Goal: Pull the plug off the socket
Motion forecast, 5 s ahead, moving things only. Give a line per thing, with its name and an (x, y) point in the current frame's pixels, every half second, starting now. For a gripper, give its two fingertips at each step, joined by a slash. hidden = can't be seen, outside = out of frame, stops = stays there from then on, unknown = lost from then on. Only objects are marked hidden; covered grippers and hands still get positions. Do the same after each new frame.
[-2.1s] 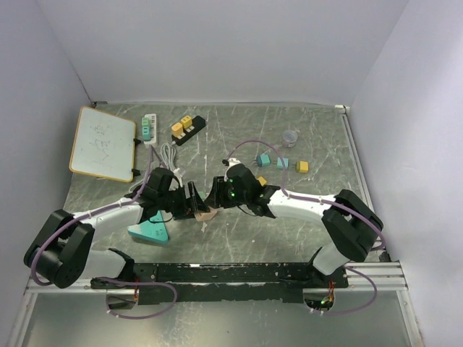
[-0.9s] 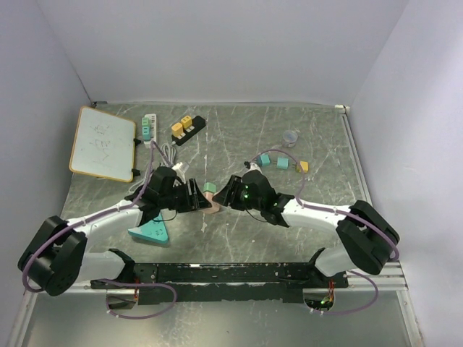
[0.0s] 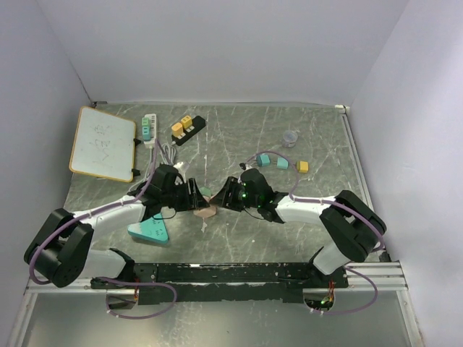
pink cube socket: (205, 207) (207, 207) (207, 207) (211, 212) (211, 210) (214, 210) (223, 222) (225, 223) (225, 224) (229, 218) (227, 213)
small pink plug: (216, 200) (229, 194) (275, 180) (279, 186) (279, 188) (282, 189) hidden hidden hidden hidden hidden
small green plug: (205, 192) (208, 191) (209, 191) (215, 197) (216, 195) (220, 195) (232, 210) (235, 209) (235, 209) (240, 203) (253, 193)
robot's left gripper: (197, 206)/(207, 204) (196, 204)/(208, 202) (198, 204)/(209, 204) (202, 209)/(212, 210) (203, 204)/(213, 208) (205, 202)/(214, 211) (217, 215)/(221, 226) (218, 213)/(221, 224) (222, 213)/(226, 225) (227, 218)/(229, 225) (231, 204)/(234, 213)
robot's right gripper: (211, 202)/(219, 204) (224, 191)/(231, 196) (270, 177)/(275, 184) (273, 182)/(276, 191) (273, 178)/(284, 193) (260, 181)/(273, 183) (234, 209)/(239, 200) (234, 216)/(234, 208) (233, 214)/(233, 211) (232, 213)/(232, 210) (249, 198)/(249, 196)

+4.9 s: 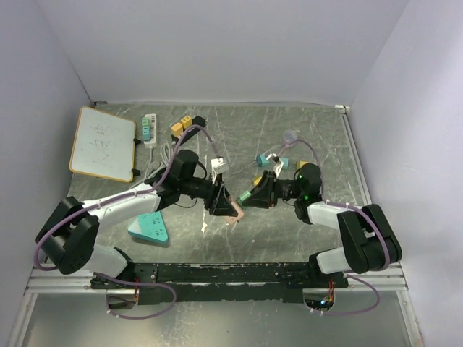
pink cube socket: (233, 212) (209, 218) (188, 212) (171, 207) stops
small green plug: (245, 197) (279, 182) (292, 189) (302, 194) (304, 193) (305, 193) (305, 193) (305, 193) (305, 193) hidden hidden
black power strip: (190, 130) (190, 130) (190, 130) (190, 130) (190, 130) (190, 130) (192, 131) (209, 145) (225, 158) stops
yellow plug: (187, 121) (187, 121) (187, 121) (187, 121) (187, 121) (187, 121) hidden (213, 141) (222, 150) stops
orange-yellow plug: (177, 129) (177, 129) (177, 129) (177, 129) hidden (178, 129) (181, 132) (199, 145) (214, 157) stops
robot's left gripper: (232, 205)/(235, 214) (208, 212)/(214, 218) (174, 207)/(188, 207) (161, 197)/(183, 194) (162, 145)/(185, 141) (175, 112)/(194, 114) (185, 123)/(198, 126) (199, 146)/(210, 148) (210, 166)/(218, 169) (209, 190)/(216, 193) (190, 168)/(205, 167)
robot's right gripper: (243, 201)/(243, 199) (272, 184)/(274, 184) (296, 190)/(299, 194) (297, 186)/(306, 194) (304, 178)/(318, 187) (301, 180)/(314, 188) (299, 179)/(311, 185) (295, 179)/(308, 185) (288, 181)/(301, 185) (279, 182)/(294, 185) (275, 184)/(290, 187)

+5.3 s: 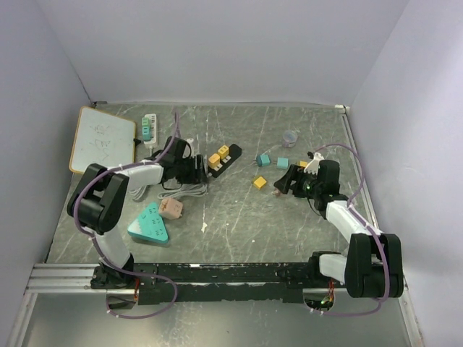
pink cube socket: (171, 208) (175, 225) (175, 235) stops
black power strip: (225, 160) (226, 173) (228, 180) (228, 181) (225, 187) (221, 194) stops
yellow plug: (224, 151) (224, 164) (225, 172) hidden hidden (220, 189) (221, 188) (223, 188) hidden hidden hidden
orange-yellow plug: (214, 160) (221, 175) (225, 184) (225, 186) (225, 192) (224, 200) stops
robot's left gripper: (196, 182)/(209, 182) (214, 202)/(224, 201) (216, 209)/(226, 206) (204, 200)/(215, 197) (194, 193)/(205, 188) (204, 187)/(209, 183) (212, 179)/(219, 176) (212, 184)/(218, 182) stops
robot's right gripper: (275, 184)/(290, 186) (250, 175)/(265, 177) (219, 170)/(236, 171) (221, 174)/(232, 173) (224, 183)/(231, 182) (218, 189)/(224, 188) (219, 189)/(225, 188) (219, 189)/(226, 188) (218, 186)/(224, 184) (222, 170)/(229, 169) (271, 180)/(278, 180)

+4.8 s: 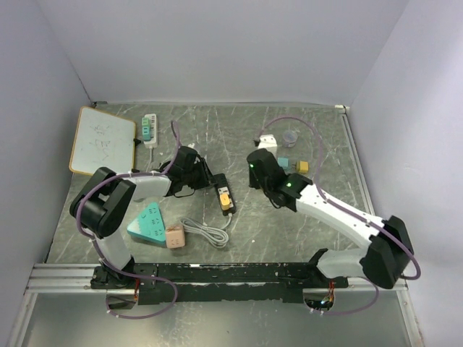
yellow plug: hidden hidden (309, 186) (287, 193) (262, 201) (263, 207) (264, 206) (264, 206) hidden hidden hidden
robot's left gripper: (211, 185)/(217, 183) (209, 189)/(220, 186) (197, 177)/(210, 174) (191, 155)/(205, 157) (190, 162)/(203, 164) (192, 164)/(204, 166) (193, 166)/(205, 168) (194, 170)/(205, 172) (194, 170)/(205, 172) (194, 171)/(205, 172) (203, 187)/(212, 186)
robot's right gripper: (253, 174)/(260, 173) (296, 181)/(302, 183) (311, 182)/(317, 186) (276, 190)/(281, 193) (258, 201)/(262, 203) (258, 203)/(268, 208) (266, 194)/(281, 199) (229, 198)/(246, 195) (217, 202)/(231, 197) (221, 201)/(228, 198) (220, 202)/(227, 199)

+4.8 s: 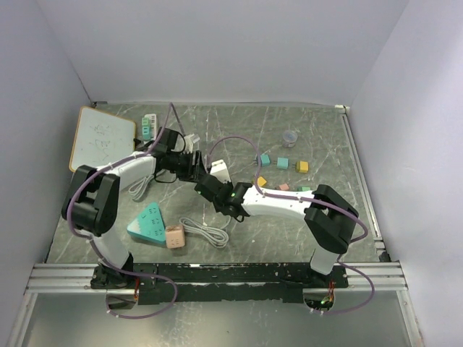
robot's left gripper: (201, 181)/(210, 181) (208, 197)/(217, 195) (205, 194)/(216, 192) (210, 198)/(218, 197) (209, 196)/(218, 195) (199, 198)/(212, 195) (209, 198)/(223, 195) (210, 198)/(219, 195) (212, 195)/(222, 193) (210, 198)/(224, 197) (206, 191)/(221, 192)
robot's right gripper: (221, 202)/(228, 199) (220, 202)/(227, 199) (220, 202)/(227, 199) (221, 200)/(228, 198) (217, 190)/(224, 188) (221, 202)/(228, 200) (219, 202)/(226, 200) (218, 195)/(225, 192) (250, 184)/(257, 184) (286, 199)/(291, 202) (281, 202)/(288, 209)

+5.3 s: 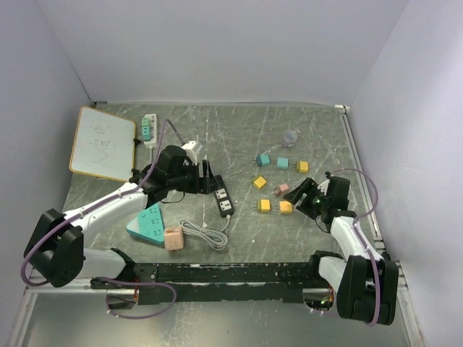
pink cube socket: (174, 239) (169, 243) (162, 249) (154, 255) stops
black power strip: (223, 196) (213, 198) (199, 201) (185, 205) (182, 205) (182, 205) (182, 205) (182, 207) stops
white power strip with plugs: (150, 131) (150, 131) (150, 131) (150, 131) (150, 131) (151, 131) (162, 126) (196, 148) (212, 167) stops
robot's left gripper: (205, 185)/(220, 187) (195, 175)/(213, 176) (186, 174)/(205, 175) (162, 166)/(181, 160) (144, 142)/(164, 134) (141, 135)/(158, 132) (158, 129)/(165, 129) (191, 150)/(197, 152) (201, 169)/(214, 176) (187, 148)/(205, 155) (163, 140)/(185, 141)
robot's right gripper: (285, 197)/(297, 207) (244, 197)/(259, 198) (211, 200)/(219, 199) (187, 200)/(201, 198) (219, 194)/(235, 192) (222, 196)/(239, 194) (224, 195)/(240, 194) (229, 195)/(246, 194) (229, 190)/(247, 189) (220, 174)/(238, 177) (195, 165)/(213, 173)

